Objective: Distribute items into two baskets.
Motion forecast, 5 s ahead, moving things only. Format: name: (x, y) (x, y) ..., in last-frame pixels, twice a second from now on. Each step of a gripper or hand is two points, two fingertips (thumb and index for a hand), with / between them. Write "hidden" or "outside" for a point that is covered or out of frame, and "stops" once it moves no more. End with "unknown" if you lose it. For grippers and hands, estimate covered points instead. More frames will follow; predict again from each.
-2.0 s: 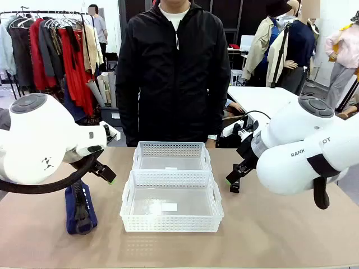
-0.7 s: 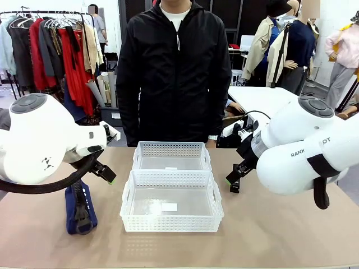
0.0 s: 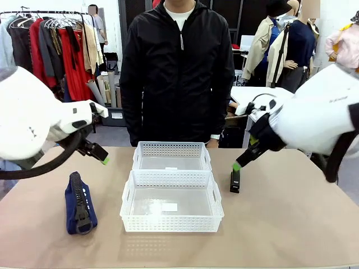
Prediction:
hand on the left: outside outside outside outside outside (156, 141)/(152, 147) (156, 124)/(152, 131) (116, 152)/(93, 163) (115, 157)/(92, 168) stops
hand on the right: (207, 154)/(210, 161) (209, 153)/(213, 160) (212, 152)/(215, 159) (212, 152)/(215, 159) (214, 152)/(217, 160) (216, 153)/(219, 160) (217, 153)/(220, 161) (206, 150)/(210, 158) (207, 149)/(211, 157) (207, 152)/(210, 159) (209, 152)/(212, 159)
robot's left gripper: (106, 164)/(87, 154) (89, 146)/(74, 141) (59, 127)/(45, 125) (39, 125)/(26, 124) (25, 120)/(11, 120) (3, 109)/outside (4, 110)/outside (4, 110)/outside (4, 110)/outside (4, 110)/outside (10, 112)/outside
robot's right gripper: (249, 159)/(233, 169) (271, 141)/(257, 148) (291, 127)/(282, 131) (323, 126)/(318, 128) (342, 123)/(339, 123) (349, 126)/(348, 127) stops

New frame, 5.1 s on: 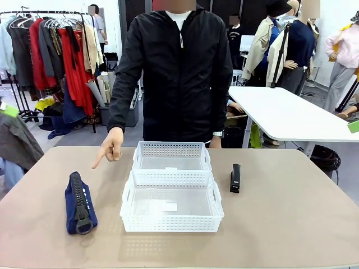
navy blue CAMPUS pencil case: (81, 205) (81, 205) (81, 205) (81, 205) (81, 205) (81, 205) (81, 205) (81, 205) (80, 205) (80, 205) (77, 198)
hand on the left: (117, 158)/(93, 169) (119, 159)/(96, 169) (118, 161)/(94, 170) (117, 161)/(94, 170) (117, 160)/(93, 170) (116, 160)/(93, 169) (114, 161)/(93, 169) (113, 161)/(93, 170) (113, 157)/(93, 166) (124, 145)/(114, 152) (140, 134)/(144, 138)
robot's left gripper: (16, 115)/outside (45, 132)/(22, 134) (66, 143)/(40, 148) (73, 157)/(44, 163) (86, 168)/(56, 176) (92, 180)/(63, 189) (91, 190)/(62, 200) (90, 195)/(65, 203) (83, 199)/(73, 202) (80, 200)/(77, 201) (80, 200)/(77, 201)

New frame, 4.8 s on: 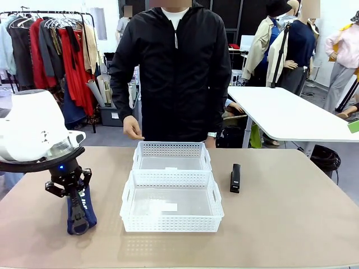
navy blue CAMPUS pencil case: (80, 205) (72, 188) (65, 171) (51, 152) (44, 129) (44, 125) stops
hand on the left: (140, 134)/(144, 138) outside outside outside outside outside outside (181, 123)/(176, 134) (187, 125)/(174, 140) (186, 128)/(172, 143) (184, 130)/(171, 145)
hand on the right: (205, 152)/(208, 160) (205, 152)/(209, 159) (206, 152)/(209, 159) (207, 152)/(210, 160) (209, 153)/(213, 160) (211, 153)/(214, 161) (212, 154)/(215, 161) (212, 154)/(216, 161) (211, 154)/(214, 161) (209, 154)/(212, 161) (208, 154)/(211, 162)
robot's left gripper: (80, 200)/(77, 201) (80, 197)/(78, 198) (75, 171)/(72, 171) (58, 151)/(56, 150) (50, 130)/(49, 129) stops

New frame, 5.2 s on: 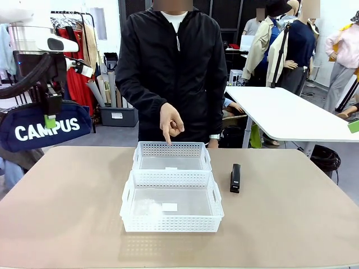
navy blue CAMPUS pencil case: (44, 126) (46, 126) (50, 129) (60, 138) (70, 149) (78, 154) (84, 157) (91, 165) (89, 167) (88, 170) (60, 168)
hand on the left: (183, 131)/(170, 145) (184, 130)/(171, 145) (185, 130)/(171, 144) (185, 129)/(172, 144) (185, 128)/(172, 144) (185, 129)/(172, 144) (185, 129)/(172, 144) (184, 126)/(174, 138) (172, 98)/(160, 90) (160, 70)/(146, 42) (149, 71)/(135, 44)
robot's left gripper: (51, 128)/(50, 127) (51, 128)/(50, 127) (57, 128)/(56, 128) (67, 138)/(66, 138) (77, 150)/(76, 149) (82, 154)/(81, 153) (90, 159)/(90, 158) (95, 167)/(96, 166) (109, 174)/(109, 172) (92, 171)/(92, 170) (66, 169)/(66, 167)

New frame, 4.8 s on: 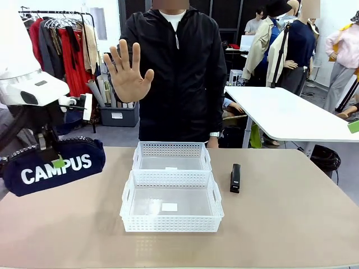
navy blue CAMPUS pencil case: (54, 166) (66, 169) stops
hand on the left: (150, 70)/(136, 43) (148, 72)/(134, 46) (150, 74)/(135, 48) (152, 76)/(139, 52) (155, 78)/(142, 54) (157, 80)/(145, 56) (157, 81)/(146, 58) (159, 81)/(147, 58) (175, 100)/(164, 104) (182, 117)/(171, 133) (180, 119)/(169, 136)
robot's left gripper: (61, 166)/(61, 165) (72, 170)/(72, 168) stops

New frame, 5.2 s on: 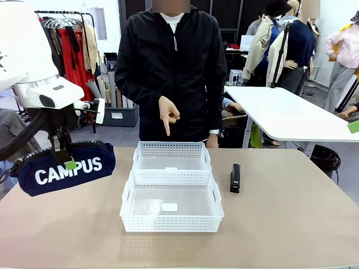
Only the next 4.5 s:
navy blue CAMPUS pencil case: (66, 168) (76, 155) (94, 143) (115, 137) (133, 137) (150, 138) (162, 138) (165, 144) (166, 152) (167, 158)
hand on the left: (179, 118)/(168, 136) (177, 117)/(167, 134) (180, 118)/(169, 134) (182, 118)/(171, 135) stops
hand on the right: (206, 150)/(210, 158) (207, 151)/(210, 159) (209, 151)/(213, 159) (214, 151)/(217, 159) stops
robot's left gripper: (72, 168)/(72, 167) (80, 157)/(80, 155) (98, 145)/(98, 143) (118, 138)/(118, 137) (138, 140)/(138, 139) (153, 141)/(153, 140) (163, 140)/(163, 139) (169, 146)/(169, 145) (169, 154)/(169, 153) (169, 161)/(169, 160)

